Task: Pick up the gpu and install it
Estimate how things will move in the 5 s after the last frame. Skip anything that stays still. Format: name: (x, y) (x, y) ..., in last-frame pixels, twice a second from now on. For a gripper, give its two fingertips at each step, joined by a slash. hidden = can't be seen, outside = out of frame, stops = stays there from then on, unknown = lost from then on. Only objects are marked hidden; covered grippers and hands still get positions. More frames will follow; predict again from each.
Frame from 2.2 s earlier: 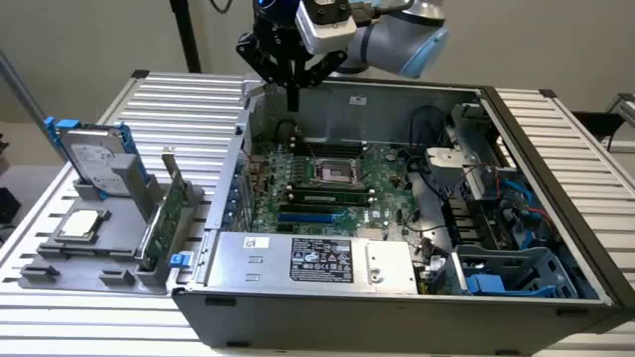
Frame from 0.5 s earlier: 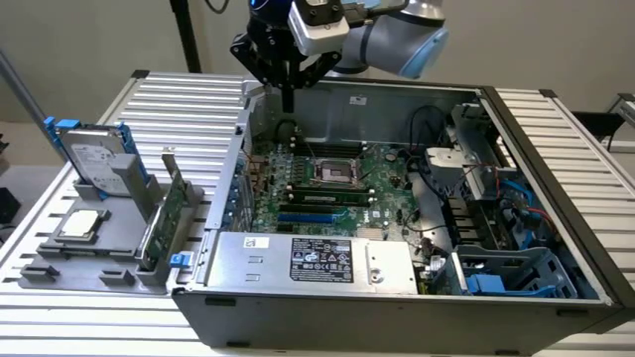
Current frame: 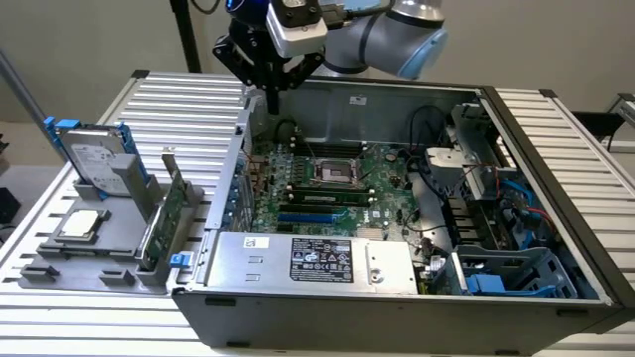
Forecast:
gripper: (276, 112)/(276, 112) (259, 114)/(259, 114) (242, 116)/(241, 116) (224, 118)/(224, 118) (207, 121)/(206, 121) (192, 126)/(191, 126) (178, 131)/(178, 131) (164, 136)/(164, 136) (152, 142)/(152, 142) (143, 149)/(142, 149) (134, 154)/(134, 154)

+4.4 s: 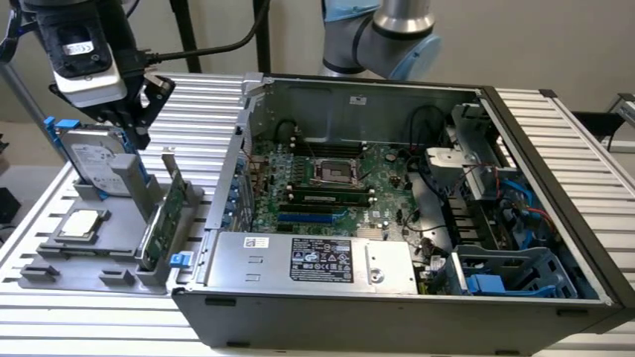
gripper: (145, 147)/(144, 147) (135, 154)/(135, 154) (134, 155)/(133, 155) (134, 155)/(133, 155) (134, 155)/(133, 155) (134, 155)/(133, 155) (139, 155)/(128, 155) (146, 155)/(120, 154) (150, 159)/(120, 157) (153, 164)/(123, 162) (155, 169)/(125, 167)

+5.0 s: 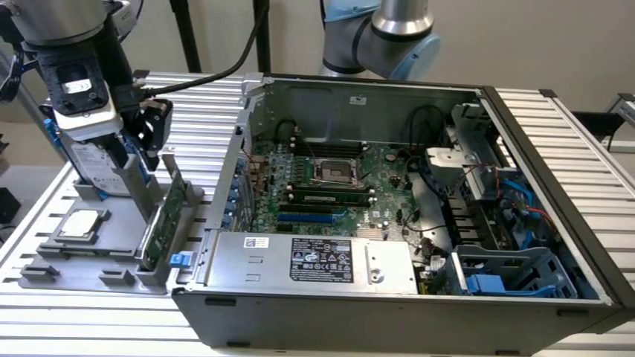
gripper: (155, 169)/(125, 167) (157, 174)/(128, 172) (159, 179)/(130, 177) (160, 184)/(132, 182) (162, 188)/(134, 187) (164, 193)/(137, 191) (166, 198)/(138, 196) (166, 204)/(140, 202) (168, 210)/(141, 208) (169, 214)/(143, 213) (171, 218)/(145, 217)

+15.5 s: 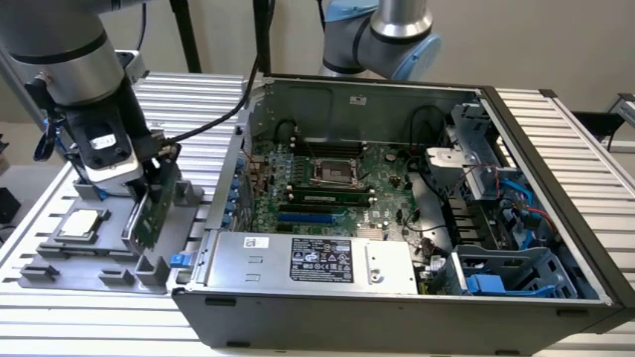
green graphics card: (153, 201) (147, 193) (144, 184) (142, 173) (145, 161) (155, 148) (165, 135) (180, 130) (196, 128) (212, 125) (231, 126)
gripper: (157, 200)/(145, 200) (152, 189)/(140, 189) (149, 178)/(136, 178) (147, 165)/(134, 165) (150, 152)/(137, 152) (160, 137)/(146, 137) (171, 122)/(156, 122) (186, 110)/(171, 109) (205, 105)/(189, 104) (226, 105)/(210, 104) (245, 106)/(230, 105)

